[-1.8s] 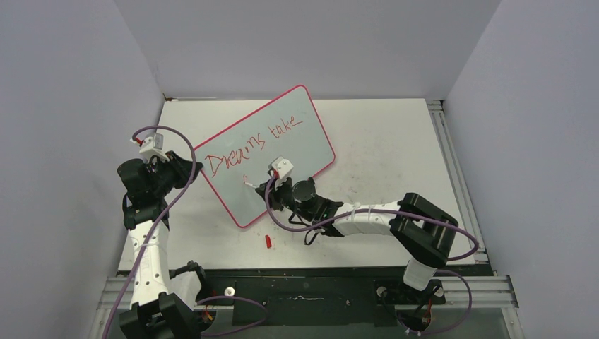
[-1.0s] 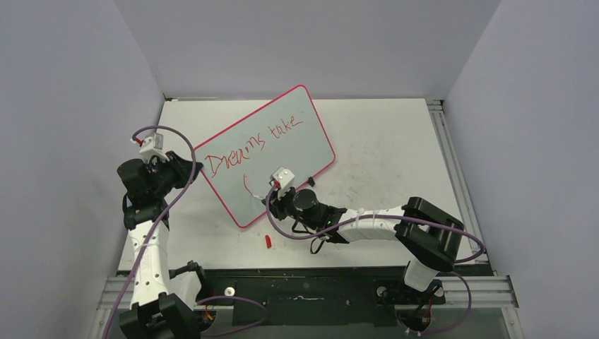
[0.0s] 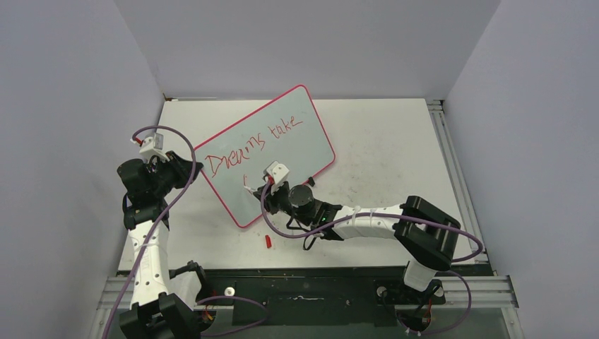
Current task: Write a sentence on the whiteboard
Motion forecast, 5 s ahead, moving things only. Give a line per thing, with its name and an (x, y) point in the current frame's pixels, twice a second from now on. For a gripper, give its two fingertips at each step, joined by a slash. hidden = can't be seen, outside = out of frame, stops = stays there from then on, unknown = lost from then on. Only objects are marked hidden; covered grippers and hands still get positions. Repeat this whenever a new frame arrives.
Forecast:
robot's right gripper: (255, 191)/(258, 188) (256, 192)/(259, 189) (257, 191)/(259, 188) (258, 189)/(260, 187) (259, 190)/(262, 187) (255, 195)/(258, 192) (254, 194)/(256, 191) (254, 193)/(257, 190) (256, 191)/(259, 188) (261, 185)/(264, 182) (270, 168)/(273, 166)

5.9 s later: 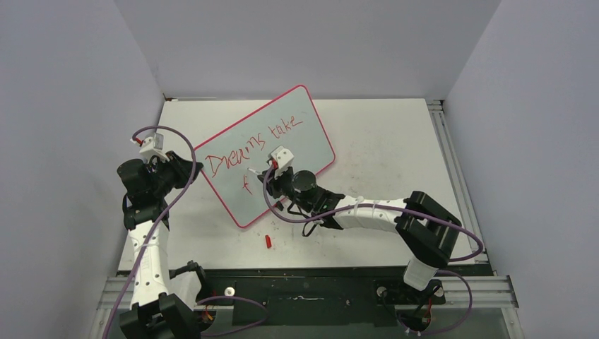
white marker with red tip: (256, 173) (259, 178) (261, 184) (263, 189) (260, 186) (260, 187) (261, 189) (261, 185) stops
robot's right gripper: (260, 175)/(262, 172) (260, 182)/(263, 180) (264, 195)/(267, 192) (265, 191)/(268, 188) (262, 187)/(265, 184) (264, 189)/(267, 186) (265, 191)/(268, 188) (266, 188)/(269, 186) (261, 183)/(264, 181) stops

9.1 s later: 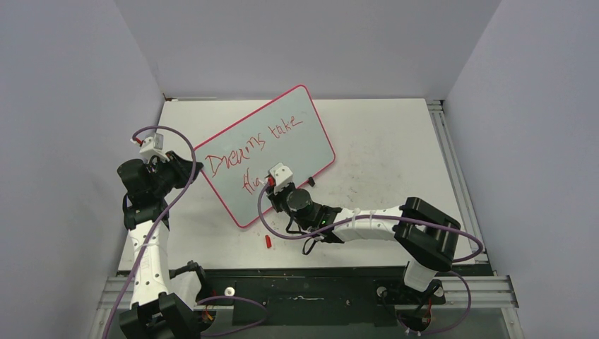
white marker with red tip: (264, 185) (267, 192) (267, 197) (263, 192) (272, 180) (272, 178) (268, 176) (266, 173) (266, 176) (269, 186) (270, 188)
robot's right gripper: (267, 186)/(270, 184) (270, 192)/(274, 189) (270, 201)/(273, 198) (265, 198)/(268, 195) (275, 184)/(278, 181) (273, 179)/(276, 176) (270, 177)/(273, 175) (268, 175)/(271, 173) (269, 175)/(272, 173) (273, 188)/(276, 186) (273, 190)/(276, 187)

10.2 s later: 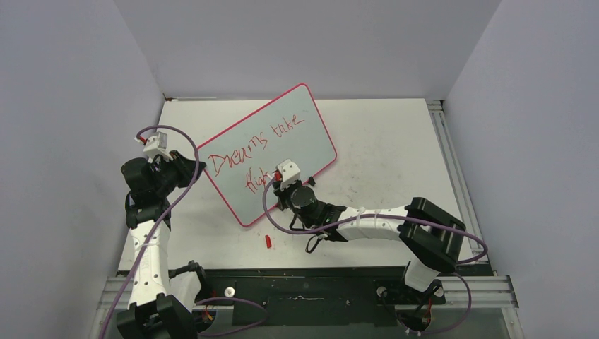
white marker with red tip: (272, 179) (274, 177) (275, 175) (273, 173) (270, 172) (271, 174) (276, 182) (279, 187) (283, 180) (291, 165) (288, 169)
robot's right gripper: (275, 182)/(278, 180) (276, 182)/(279, 180) (279, 177)/(282, 175) (275, 180)/(278, 178) (273, 174)/(276, 172) (273, 175)/(277, 173) (277, 185)/(281, 183) (283, 192)/(286, 190) (288, 184)/(291, 182) (294, 170)/(297, 168) (292, 175)/(295, 173)

